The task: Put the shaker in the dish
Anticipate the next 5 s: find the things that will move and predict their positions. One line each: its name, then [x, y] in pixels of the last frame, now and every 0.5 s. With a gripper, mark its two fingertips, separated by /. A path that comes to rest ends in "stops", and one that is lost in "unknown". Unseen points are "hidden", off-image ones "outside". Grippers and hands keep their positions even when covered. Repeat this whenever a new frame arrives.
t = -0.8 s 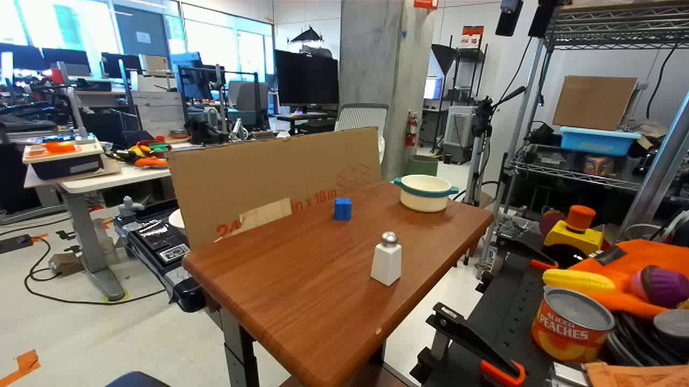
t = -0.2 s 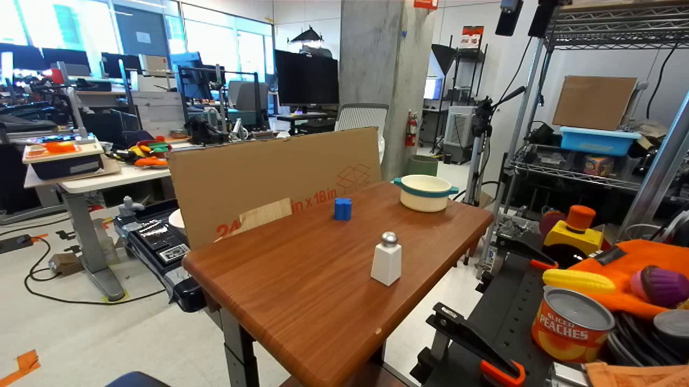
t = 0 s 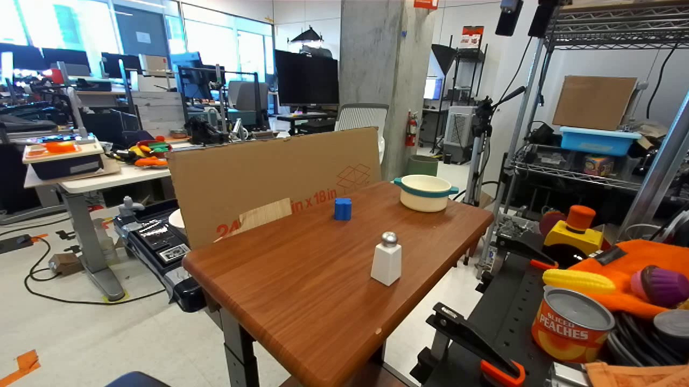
white salt shaker with silver cap: [386, 260] [386, 260] [386, 260] [386, 260] [386, 260] [389, 237] [393, 199] [403, 180] [418, 174] [433, 168] [429, 180]
gripper: [535, 36]/[505, 35] [535, 45]/[502, 47] [479, 125]/[443, 137] [426, 196]/[392, 219] [399, 234]/[366, 263] [390, 248]/[373, 264] [390, 210]/[376, 217] [421, 143]/[409, 145] [437, 138]/[424, 140] [441, 157]/[430, 160] [430, 176]/[420, 180]

